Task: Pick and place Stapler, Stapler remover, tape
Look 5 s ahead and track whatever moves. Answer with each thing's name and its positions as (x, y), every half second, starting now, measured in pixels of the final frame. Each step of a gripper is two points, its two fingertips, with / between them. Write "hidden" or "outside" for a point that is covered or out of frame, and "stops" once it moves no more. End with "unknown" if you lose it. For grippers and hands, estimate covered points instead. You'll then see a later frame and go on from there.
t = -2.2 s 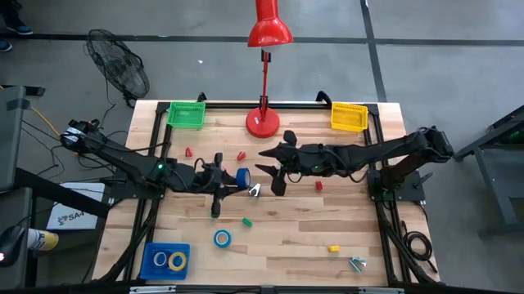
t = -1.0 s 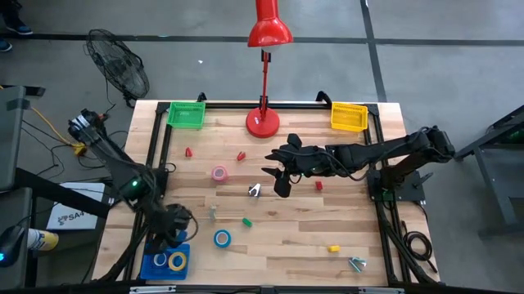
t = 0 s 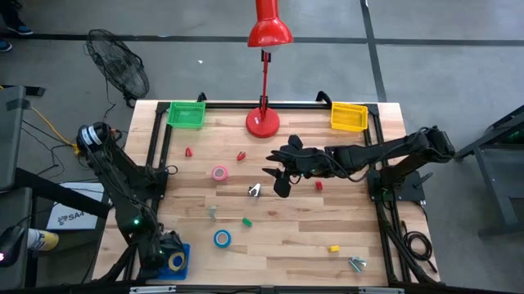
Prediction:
robot's left gripper: (155, 262)/(155, 264) (154, 267)/(154, 269) (154, 261)/(153, 267) (146, 270)/(144, 281) (153, 259)/(152, 271) (185, 237)/(184, 249) (211, 230)/(205, 241) (218, 236)/(211, 244) (221, 238)/(214, 246) (220, 239)/(217, 242) (219, 240)/(218, 241)
robot's right gripper: (263, 169)/(266, 159) (263, 169)/(266, 159) (263, 169)/(266, 159) (263, 171)/(266, 162) (263, 173)/(266, 163) (264, 173)/(267, 163) (266, 174)/(268, 164) (266, 174)/(269, 164) (267, 176)/(270, 166) stops

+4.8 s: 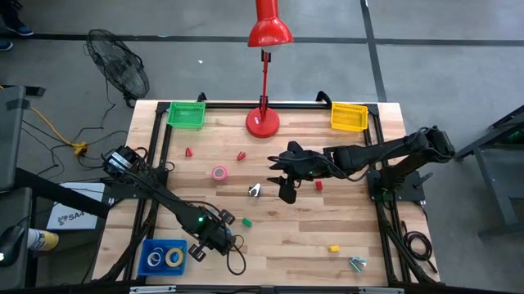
light blue tape roll: hidden hidden hidden (170, 247) (170, 247) (170, 247) (170, 247) (172, 250) (173, 253) (175, 255) (176, 256)
robot's left gripper: (220, 239)/(218, 242) (216, 242)/(216, 243) (196, 255)/(196, 256) (170, 270)/(170, 271) (174, 263)/(174, 264) (173, 263)/(173, 264) (172, 265)/(172, 266) (173, 267)/(173, 267) (172, 274)/(172, 274) (166, 249)/(166, 250) (169, 249)/(169, 250)

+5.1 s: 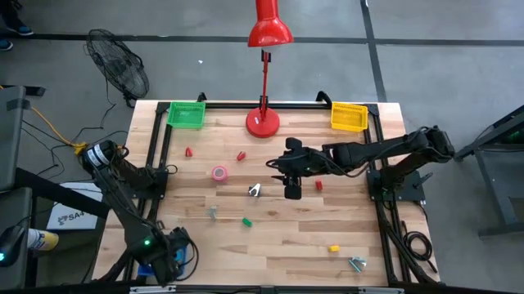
pink tape roll: (219, 173) (219, 173) (219, 173) (219, 173) (219, 173) (219, 173) (217, 173) (213, 174) (204, 178) (193, 192) (183, 210)
robot's left gripper: (169, 254)/(169, 254) (172, 260)/(172, 261) (195, 222)/(196, 223) (208, 171)/(213, 182) (215, 159)/(220, 168) (212, 164)/(217, 172) (212, 166)/(216, 173) (213, 171)/(214, 173) (204, 171)/(205, 172) (195, 182)/(195, 184) (184, 204)/(184, 206)
robot's right gripper: (272, 176)/(272, 166) (272, 176)/(272, 166) (275, 175)/(276, 165) (282, 166)/(285, 157) (288, 159)/(291, 150) (289, 152)/(293, 144) stops

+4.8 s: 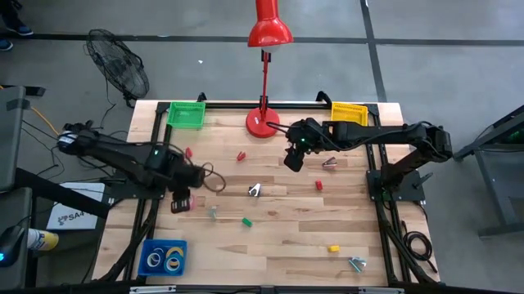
pink tape roll: (187, 201) (177, 221) (168, 236) (170, 245) (169, 249) (167, 251) (165, 252) (166, 252) (166, 254) hidden hidden
robot's left gripper: (188, 195)/(188, 197) (175, 218)/(175, 220) (164, 228)/(165, 230) (167, 237)/(168, 239) (162, 249)/(162, 251) (161, 248)/(162, 250) (159, 244)/(160, 246) (160, 248)/(161, 250) (162, 250)/(163, 252) (159, 248)/(162, 254) (164, 252)/(166, 257)

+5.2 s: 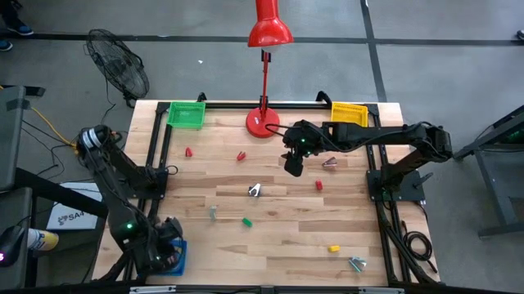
robot's left gripper: (171, 247)/(173, 252) (185, 230)/(187, 235) (198, 208)/(200, 214) (204, 179)/(206, 185) (205, 163)/(206, 169) (204, 155)/(205, 161) stops
robot's right gripper: (282, 156)/(285, 148) (282, 156)/(285, 148) (302, 159)/(306, 151) (323, 159)/(325, 151) (335, 165)/(334, 151) (334, 169)/(331, 155) (332, 170)/(328, 157) (336, 174)/(332, 161) (336, 172)/(335, 162) (335, 169)/(335, 164) (329, 156)/(329, 152)

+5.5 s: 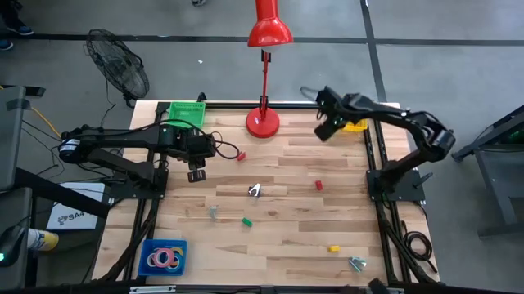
robot's right gripper: (330, 127)/(333, 125) (341, 121)/(345, 120) (340, 116)/(344, 116) (337, 118)/(342, 118) (336, 120)/(344, 120) (333, 114)/(341, 114) (328, 135)/(335, 133) (326, 174)/(332, 170) (339, 212)/(344, 205) (358, 235)/(362, 225) (356, 259)/(363, 245)

